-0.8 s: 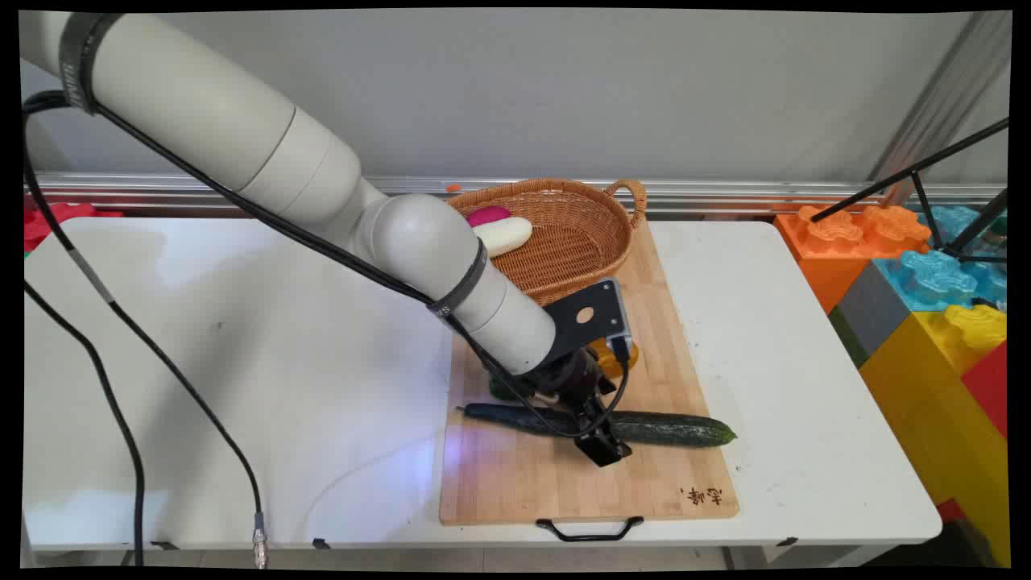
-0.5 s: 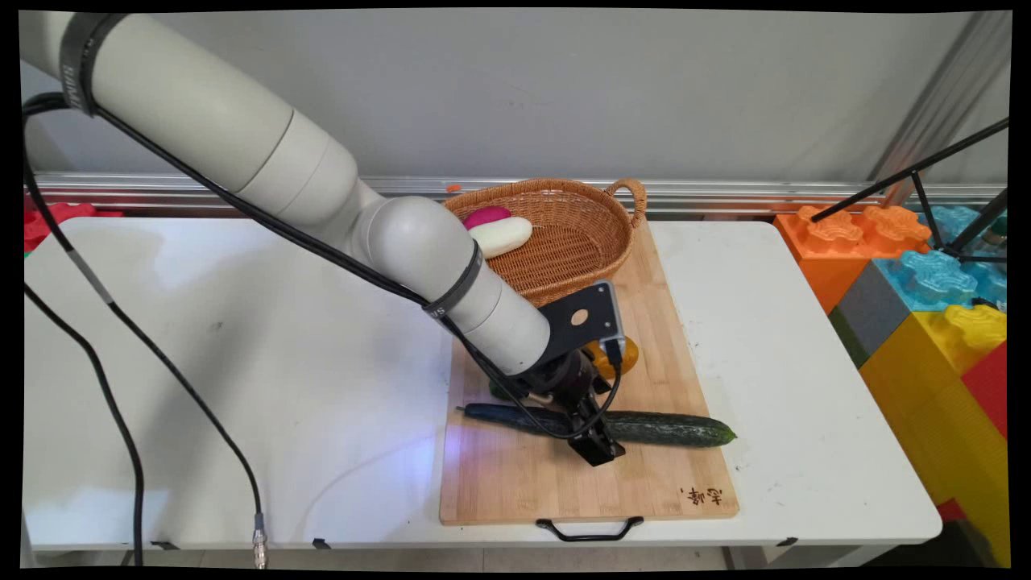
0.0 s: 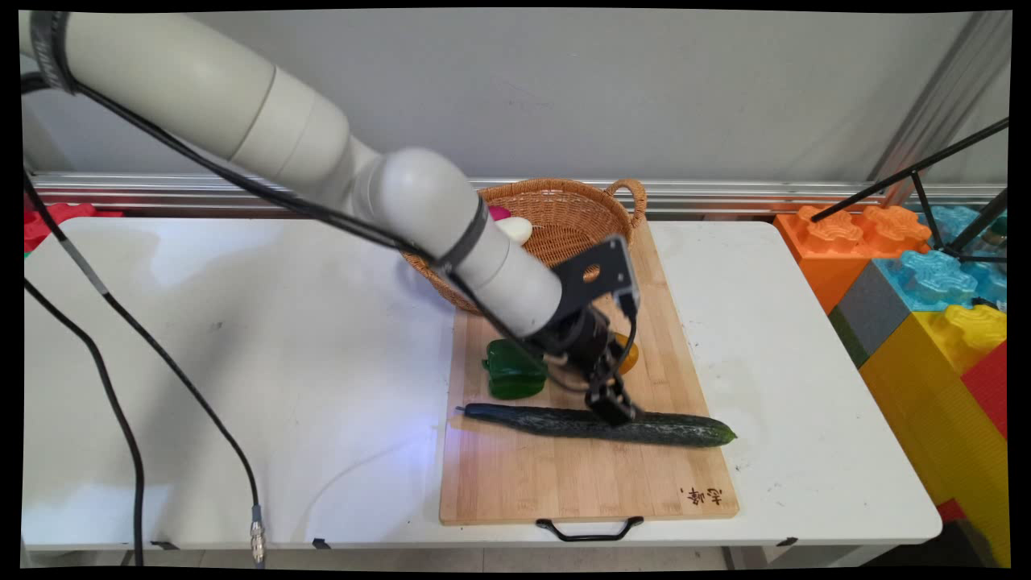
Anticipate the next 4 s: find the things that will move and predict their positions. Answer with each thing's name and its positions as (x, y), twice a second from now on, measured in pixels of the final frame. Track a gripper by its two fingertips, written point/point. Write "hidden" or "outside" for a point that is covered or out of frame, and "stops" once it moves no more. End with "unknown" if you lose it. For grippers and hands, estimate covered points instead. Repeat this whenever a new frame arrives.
yellow-brown potato: (606, 356) (606, 356) (606, 356) (613, 348) (622, 338) (603, 263) (580, 179) (560, 192) (570, 212)
black robot gripper: (623, 420)/(612, 377) (620, 397)/(610, 359) (617, 374)/(608, 341) (625, 361)/(615, 331) (633, 350)/(624, 323) (616, 272)/(606, 250) (594, 184)/(585, 166) (573, 197)/(565, 181) (582, 209)/(574, 193)

